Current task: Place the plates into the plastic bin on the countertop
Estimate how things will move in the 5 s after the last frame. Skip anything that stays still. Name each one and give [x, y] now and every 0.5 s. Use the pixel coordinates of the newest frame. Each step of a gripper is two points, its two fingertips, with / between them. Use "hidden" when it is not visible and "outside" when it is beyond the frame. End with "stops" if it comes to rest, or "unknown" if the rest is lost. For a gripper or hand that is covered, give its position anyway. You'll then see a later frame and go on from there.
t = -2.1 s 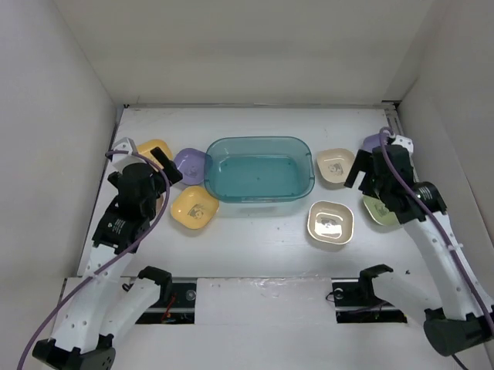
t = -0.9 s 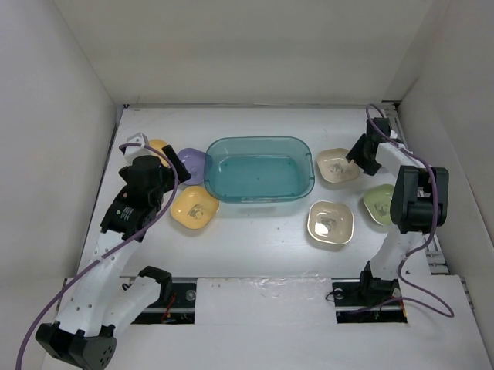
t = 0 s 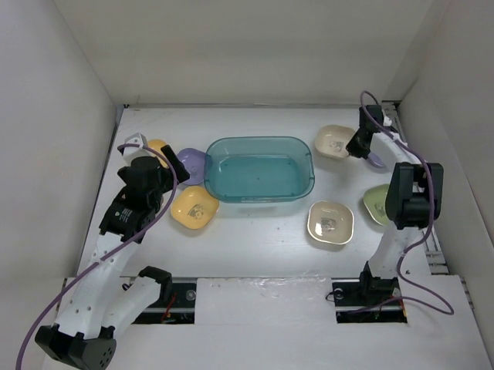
cream square plate: [335, 142] [284, 120] [267, 157] [266, 168] stops
yellow square plate: [194, 207] [194, 207] [194, 208] [194, 206] [200, 194] [233, 179] [266, 164] stops
cream square plate: [330, 223] [330, 223] [330, 223] [330, 223] [330, 223] [330, 223] [330, 223] [330, 223] [329, 222] [300, 214] [277, 196]
robot's left gripper: [153, 177]/[181, 163] [164, 194]/[187, 175] [174, 229]/[190, 206] [180, 225]/[181, 224] [172, 206]/[173, 205] [227, 158]/[228, 157] [247, 166]/[249, 166] [230, 165]/[255, 155] [206, 149]/[233, 136] [160, 175]/[181, 155] [117, 207]/[131, 181]
robot's right gripper: [352, 154]/[352, 154] [306, 130]/[306, 130] [276, 159]/[291, 162] [267, 155]/[285, 158] [280, 143]/[298, 147] [317, 149]/[336, 157] [316, 188]/[336, 196] [296, 225]/[319, 229] [305, 232]/[317, 234] [283, 240]/[283, 240] [252, 204]/[252, 204]

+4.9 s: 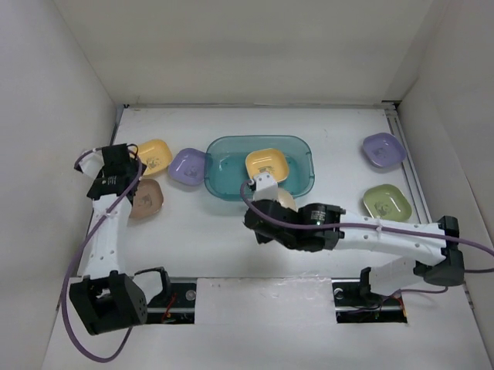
cream square plate: [276, 207] [278, 145] [263, 152] [266, 168] stops
brown square plate: [141, 199] [141, 199] [141, 199] [141, 199] [136, 200] [135, 175] [170, 149] [243, 156] [268, 162] [266, 166] [266, 166]
green square plate: [387, 204] hidden [387, 204] [387, 204] [387, 204] [387, 204] [387, 204] [387, 204] [387, 204] [387, 204] [358, 192]
robot's left gripper: [120, 198]/[135, 172] [107, 222]/[119, 195] [113, 223]/[127, 198] [115, 223]/[128, 199] [128, 225]/[131, 217] [128, 208]/[129, 206] [195, 155]/[196, 154] [250, 163]/[251, 162] [242, 185]/[257, 166] [216, 157]/[237, 134] [149, 164]/[167, 139]
robot's right gripper: [255, 223]/[255, 223] [264, 161]/[264, 161] [247, 167]/[248, 166] [240, 175]/[258, 161] [237, 170]/[256, 155] [249, 154]/[272, 141] [296, 135]/[322, 133] [351, 134]/[379, 147] [356, 172]/[380, 187] [356, 192]/[374, 207] [353, 188]/[353, 188]

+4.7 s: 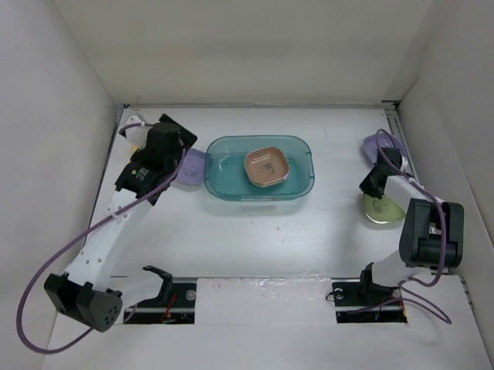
green square plate: [385, 204] [332, 180] [278, 155] [267, 164] stops
purple square plate: [189, 166] [189, 166] [189, 166] [189, 166] [189, 166] [180, 173] [181, 155] [224, 138] [262, 150] [266, 164] [266, 164]
purple square plate: [384, 150] [384, 150] [384, 150] [384, 150] [384, 150] [384, 150] [384, 150] [384, 150] [384, 150] [382, 150] [370, 152]
robot's left gripper: [168, 157]/[188, 133] [155, 172]/[173, 150] [151, 175]/[169, 153] [150, 177]/[168, 155] [158, 187]/[174, 166] [168, 187]/[169, 185] [146, 168]/[146, 167] [228, 143]/[228, 142] [245, 145]/[246, 144] [239, 152]/[265, 147] [221, 137]/[249, 129]
robot's right gripper: [362, 191]/[362, 191] [328, 165]/[328, 165] [251, 149]/[251, 149] [248, 171]/[260, 159] [245, 160]/[267, 140] [251, 166]/[273, 147] [263, 151]/[289, 139] [349, 126]/[374, 136] [362, 128]/[387, 138] [358, 132]/[381, 140] [363, 148]/[364, 148]

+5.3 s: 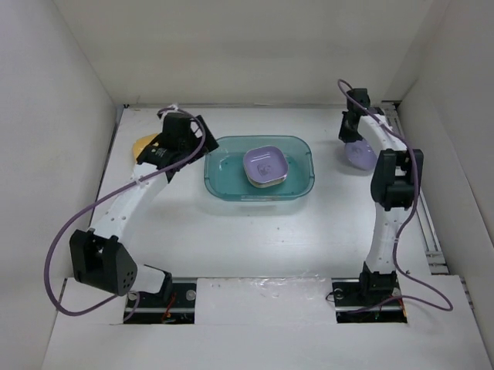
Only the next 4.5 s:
purple square plate: [364, 153] [294, 120] [268, 149] [265, 163] stops
yellow square plate: [153, 150] [153, 150] [153, 150] [153, 150] [164, 155] [193, 118] [255, 142] [265, 159] stops
robot's left gripper: [190, 156]/[215, 142] [140, 159]/[160, 138] [126, 153]/[145, 132] [136, 174]/[154, 157] [144, 162]/[145, 162] [167, 125]/[168, 124] [232, 141]/[234, 141] [239, 154]/[248, 149] [201, 127]/[228, 114] [118, 182]/[147, 163]
robot's right gripper: [346, 141]/[346, 141] [275, 107]/[275, 107] [243, 142]/[253, 140] [219, 139]/[248, 133] [236, 138]/[266, 131] [281, 130]/[313, 128] [307, 127]/[340, 127] [312, 129]/[344, 130] [324, 134]/[357, 135] [386, 160]/[420, 163]

